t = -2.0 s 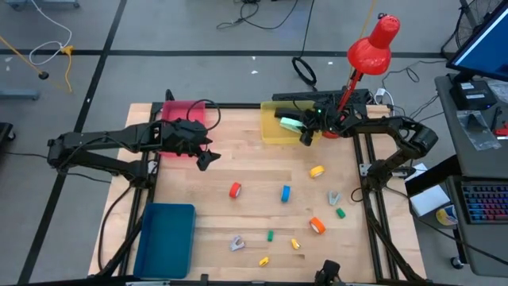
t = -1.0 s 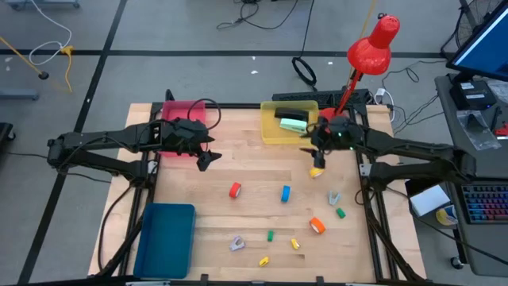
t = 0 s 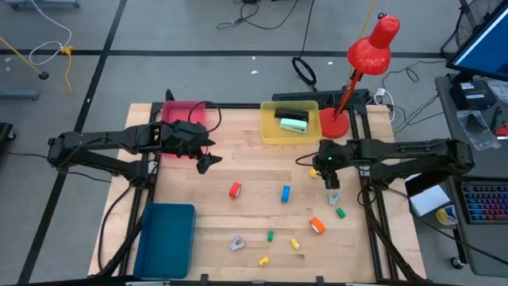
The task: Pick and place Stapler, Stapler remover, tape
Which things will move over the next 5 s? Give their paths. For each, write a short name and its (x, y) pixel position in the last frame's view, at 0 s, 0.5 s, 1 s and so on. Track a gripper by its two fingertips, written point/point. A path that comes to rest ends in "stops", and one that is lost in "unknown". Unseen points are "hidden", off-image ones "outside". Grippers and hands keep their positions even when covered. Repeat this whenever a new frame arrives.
yellow tape roll: (317, 171) (317, 171) hidden hidden (294, 159) (273, 149) (263, 154) (262, 155) (257, 156) (253, 157) (223, 140)
robot's left gripper: (216, 144)/(223, 158) (216, 146)/(223, 161) (216, 146)/(223, 161) (216, 147)/(224, 159) (225, 139)/(231, 151) (236, 140)/(243, 155) (251, 147)/(258, 163) (257, 147)/(265, 163) (262, 157)/(264, 162) (255, 159)/(257, 163) (208, 135)/(213, 137)
robot's right gripper: (316, 174)/(315, 164) (316, 175)/(315, 166) (318, 176)/(316, 166) (317, 172)/(316, 168) (291, 165)/(291, 160) (271, 151)/(271, 147) (263, 156)/(263, 152) (262, 158)/(262, 154) (263, 159)/(262, 155) (263, 161)/(262, 152) (262, 156)/(262, 146)

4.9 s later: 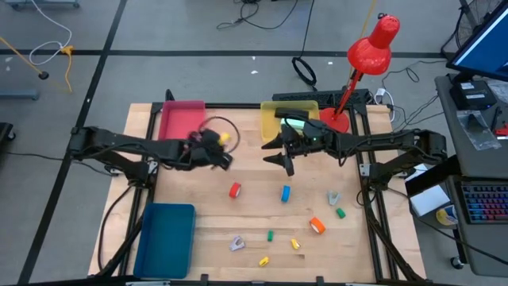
yellow tape roll: (223, 140) hidden hidden hidden (190, 120) (191, 119) (190, 119) stops
robot's left gripper: (220, 140)/(225, 143) (183, 127)/(188, 127) (187, 118)/(191, 117) (185, 120)/(190, 120) (189, 123)/(193, 122) (190, 121)/(194, 120) (189, 121)/(194, 120) (188, 120)/(193, 120) (183, 119)/(191, 119) stops
robot's right gripper: (262, 157)/(262, 148) (262, 149)/(263, 139) stops

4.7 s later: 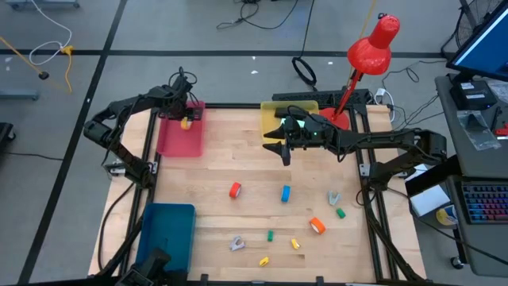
robot's left gripper: (182, 118)/(191, 119) (188, 120)/(192, 120) (188, 118)/(193, 117) (187, 119)/(192, 119) (192, 117)/(196, 116) stops

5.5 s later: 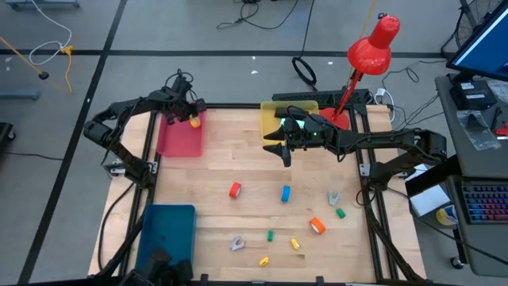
robot's left gripper: (194, 117)/(198, 116) (188, 121)/(194, 119) (190, 121)/(197, 118) (190, 119)/(201, 115) (196, 123)/(207, 121) (211, 140)/(222, 140) (223, 165)/(233, 173) (226, 180)/(237, 187) (230, 186)/(242, 192) (227, 192)/(237, 197) (235, 197)/(238, 199)

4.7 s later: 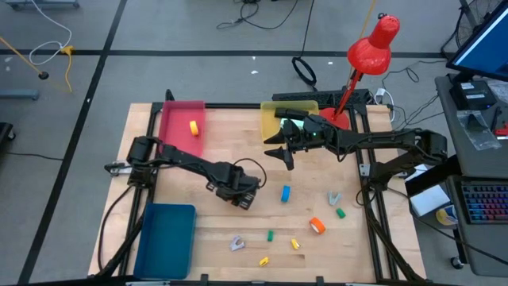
robot's left gripper: (230, 199)/(235, 202) (234, 196)/(238, 198) (225, 184)/(229, 186) (186, 148)/(191, 148) (169, 132)/(174, 132) (171, 135)/(176, 136) (172, 137)/(178, 138) (173, 137)/(183, 139) (179, 130)/(191, 131) (221, 140)/(231, 143) (249, 151)/(256, 157)
robot's right gripper: (264, 152)/(264, 143) (264, 152)/(264, 143) (264, 152)/(264, 143) (263, 152)/(264, 143) (264, 153)/(264, 144) (264, 153)/(264, 144) (264, 153)/(264, 144) (264, 153)/(264, 144) (264, 153)/(264, 144) (266, 156)/(266, 148) (289, 166)/(289, 157)

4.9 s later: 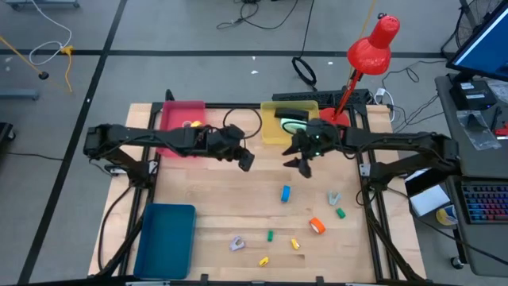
robot's left gripper: (247, 150)/(255, 155) (250, 151)/(258, 158) (252, 147)/(259, 155) (255, 161)/(260, 169) (255, 169)/(257, 178) (255, 172)/(257, 182) stops
robot's right gripper: (283, 165)/(283, 156) (316, 179)/(316, 171) (331, 193)/(331, 187) (319, 187)/(320, 181) (321, 210)/(325, 204) (320, 222)/(328, 216) (320, 221)/(328, 215) (319, 222)/(327, 215) (320, 222)/(327, 215) (320, 223)/(327, 217) (317, 228)/(324, 222)

